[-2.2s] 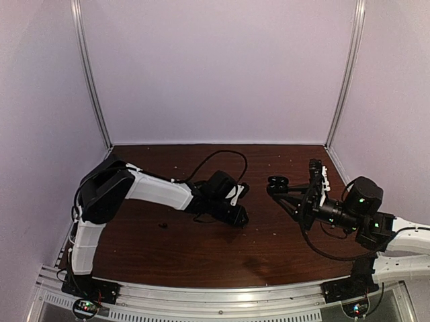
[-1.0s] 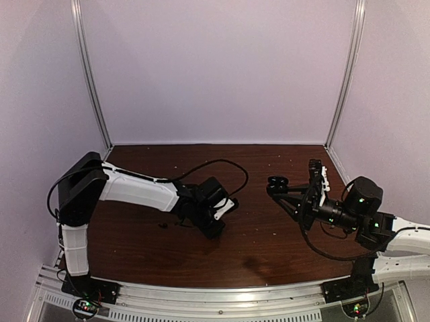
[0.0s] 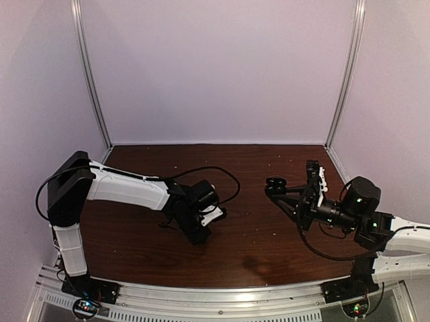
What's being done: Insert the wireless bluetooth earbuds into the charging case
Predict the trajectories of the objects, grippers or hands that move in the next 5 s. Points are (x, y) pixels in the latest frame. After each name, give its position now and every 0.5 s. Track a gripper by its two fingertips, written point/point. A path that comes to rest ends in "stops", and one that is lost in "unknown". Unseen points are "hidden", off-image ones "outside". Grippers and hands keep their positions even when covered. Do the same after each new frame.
black charging case: (275, 184) (275, 185) (274, 185) (272, 185) (270, 187) (271, 186) (271, 186) (271, 186) (270, 186) (270, 187) (268, 190)
robot's left gripper: (201, 238)/(204, 242) (204, 236)/(208, 240) (204, 237)/(206, 239) (205, 225)/(206, 226) (190, 223)/(197, 230) (187, 229)/(195, 237) (186, 235)/(192, 244) (190, 237)/(195, 245) (194, 238)/(198, 245) (194, 235)/(197, 239) (196, 230)/(198, 232)

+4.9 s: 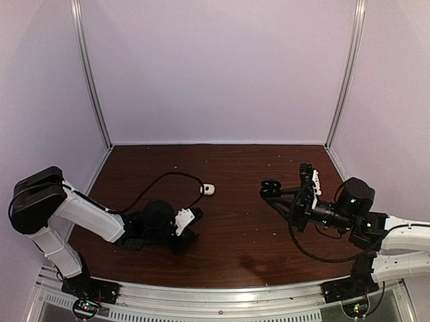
black charging case: (271, 188) (258, 198) (244, 212) (239, 218) (243, 211) (259, 195) (277, 182) (284, 181) (287, 182) (287, 184) (283, 185)
black earbud: (197, 236) (203, 225) (214, 215) (224, 234) (236, 312) (236, 313) (236, 313) hidden (236, 314) hidden hidden
robot's left gripper: (195, 235)/(196, 237) (200, 214)/(201, 216) (209, 213)/(209, 214) (217, 216)/(218, 217) (212, 219)/(215, 222) (194, 222)/(203, 228) (222, 284)/(226, 298) (237, 305)/(241, 319) (236, 305)/(240, 316) (237, 306)/(239, 312) (232, 273)/(234, 278)
robot's right gripper: (267, 200)/(269, 194) (253, 214)/(256, 206) (243, 220)/(246, 212) (238, 227)/(240, 219) (240, 220)/(244, 213) (254, 208)/(258, 201) (272, 193)/(276, 188) (279, 192)/(283, 188) (283, 192)/(286, 188) (282, 194)/(286, 190) (279, 195)/(283, 191)

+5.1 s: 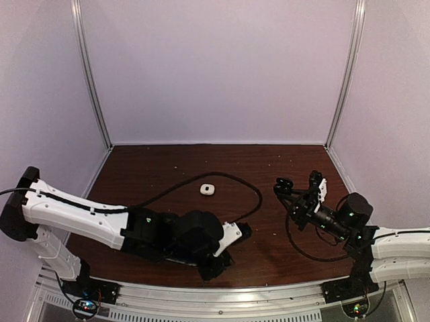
black charging case: (283, 185) (267, 194) (252, 199) (247, 201) (247, 202) (247, 200) (247, 198) (245, 202) (242, 212) (244, 211) (249, 208)
black earbud: hidden (228, 206) (238, 193) (244, 197) (246, 198) (247, 197) (247, 196) (247, 197) hidden hidden hidden
robot's left gripper: (231, 259)/(233, 263) (223, 191)/(226, 196) (237, 188)/(240, 194) (242, 194)/(245, 200) (243, 194)/(247, 200) (246, 197)/(249, 203) (242, 193)/(250, 206) (230, 186)/(242, 203) (223, 185)/(238, 204) (203, 183)/(217, 195) (159, 205)/(173, 205)
robot's right gripper: (278, 196)/(282, 191) (261, 208)/(263, 201) (248, 210)/(250, 202) (243, 212)/(245, 204) (242, 214)/(243, 206) (242, 211)/(244, 204) (243, 209)/(245, 202) (242, 213)/(244, 206) (238, 224)/(240, 217) (243, 225)/(244, 218) (247, 219)/(248, 212)

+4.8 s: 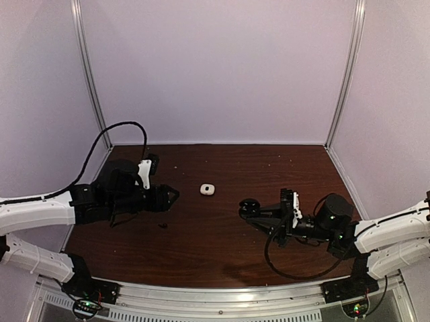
black charging case: (249, 207) (250, 208) (252, 209) (252, 208) (253, 208) (253, 207) (253, 207) (253, 207) (252, 209) (251, 209) (253, 194)
black earbud: (163, 225) hidden hidden (163, 225) (163, 225) (163, 225) (161, 225) (161, 226) (161, 225) hidden (185, 168)
robot's left gripper: (165, 193)/(179, 194) (162, 221)/(175, 225) (163, 220)/(172, 226) (159, 221)/(166, 226) (159, 220)/(163, 223) (159, 221)/(164, 223) (159, 221)/(164, 224) (157, 223)/(161, 226) (158, 222)/(162, 225) (161, 220)/(164, 222) (181, 169)/(184, 171)
robot's right gripper: (247, 220)/(248, 212) (248, 220)/(249, 213) (249, 221)/(251, 214) (250, 220)/(252, 213) (250, 219)/(252, 212) (250, 219)/(252, 212) (250, 219)/(252, 212) (250, 219)/(252, 212) (250, 220)/(251, 213) (249, 220)/(251, 214) (248, 204)/(251, 198)

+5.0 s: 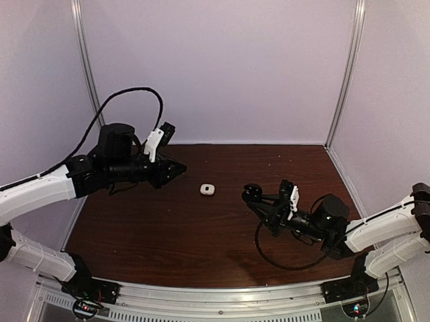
black charging case: (253, 193) (249, 179) (245, 168) (244, 169) (244, 169) stops
black earbud: (185, 168) (213, 159) (232, 163) (239, 162) (245, 163) stops
robot's left gripper: (182, 166)/(185, 168) (211, 156)/(213, 159) (230, 161)/(233, 164) (238, 160)/(240, 163) stops
robot's right gripper: (248, 203)/(251, 196) (243, 189)/(248, 183) (238, 178)/(243, 173) (238, 179)/(244, 175) (238, 179)/(244, 175) (236, 178)/(243, 173) stops

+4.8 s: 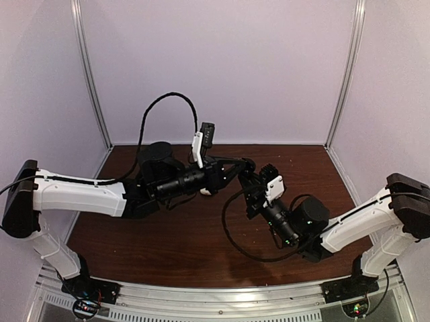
black charging case: (247, 167) (248, 167) (248, 166) (248, 166) (248, 165) (249, 164) (248, 163) (243, 174) (234, 197) (224, 222) (224, 225)
robot's left gripper: (241, 162)/(243, 163) (240, 161)/(243, 162) (239, 162)/(242, 163) (236, 161)/(242, 163) (237, 161)/(245, 164) (237, 162)/(247, 168) (230, 167)/(245, 180) (198, 156)/(214, 179) (205, 180)/(209, 216) (220, 198)/(217, 236) (224, 199)/(221, 238)
robot's right gripper: (239, 177)/(245, 173) (239, 176)/(246, 172) (240, 175)/(247, 171) (240, 176)/(246, 172) (240, 174)/(247, 170) (240, 174)/(247, 170) (240, 173)/(246, 169) (240, 179)/(244, 174) (230, 225)/(229, 217) (226, 235)/(225, 228) (226, 239)/(225, 231)

